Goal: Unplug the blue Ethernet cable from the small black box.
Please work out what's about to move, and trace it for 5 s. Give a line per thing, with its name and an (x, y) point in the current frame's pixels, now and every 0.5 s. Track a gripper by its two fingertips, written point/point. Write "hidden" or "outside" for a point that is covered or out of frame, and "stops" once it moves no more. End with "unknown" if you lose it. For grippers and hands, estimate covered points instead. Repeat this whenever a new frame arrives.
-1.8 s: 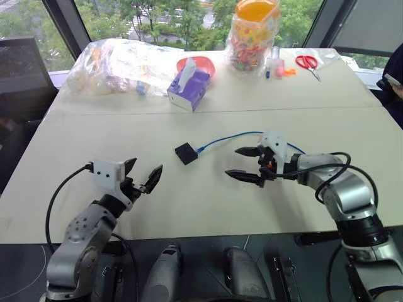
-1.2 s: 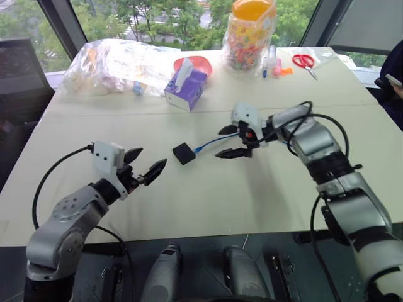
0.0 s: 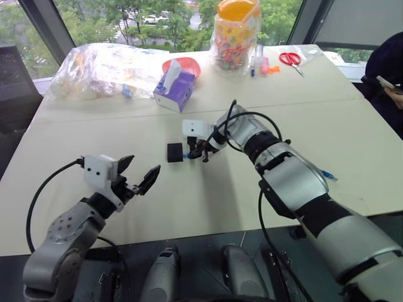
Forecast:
small black box: (175, 152) (183, 140) (184, 135) (175, 145) (173, 148) (170, 152) (167, 152) stops
blue Ethernet cable: (262, 143) (271, 139) (275, 139) (270, 146) (269, 146) (266, 151) (263, 152) stops
left gripper: (134, 155)/(161, 165) (145, 150)/(166, 160) (155, 140)/(172, 152) (162, 134)/(176, 147) (167, 140)/(173, 147) (167, 145)/(172, 153) stops
right gripper: (190, 152)/(188, 157) (198, 140)/(198, 145) (199, 135)/(201, 140) (192, 142)/(194, 148) (190, 143)/(192, 149) (192, 142)/(196, 170) (190, 143)/(191, 166) (186, 146)/(185, 158) (185, 149)/(182, 158) stops

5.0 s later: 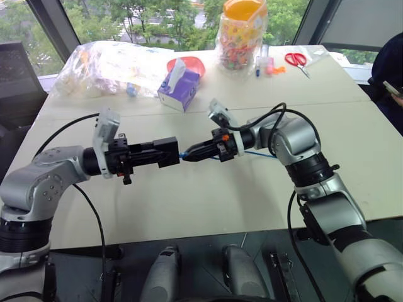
small black box: (166, 152) (168, 155) (169, 156) (168, 155) (168, 155) (169, 156) (169, 157) (167, 162) (174, 157) (185, 135) (185, 137)
blue Ethernet cable: (262, 154) (263, 155) (264, 155) (264, 154) (263, 154) (264, 155) (263, 154) (288, 146) (298, 137) (302, 137) (303, 137)
left gripper: (164, 144)/(169, 153) (165, 147)/(171, 157) (166, 147)/(172, 157) (166, 147)/(172, 157) (166, 147)/(171, 157) (166, 149)/(172, 158) (166, 149)/(172, 159) (165, 155)/(171, 164) (172, 150)/(176, 160) (181, 131)/(188, 137) (175, 133)/(188, 143)
right gripper: (185, 152)/(182, 159) (186, 155)/(183, 162) (187, 155)/(185, 162) (186, 154)/(186, 164) (185, 154)/(184, 166) (185, 156)/(183, 163) (185, 156)/(183, 162) (216, 142)/(215, 146) (223, 122)/(221, 125) (237, 106)/(223, 120) (236, 121)/(220, 136)

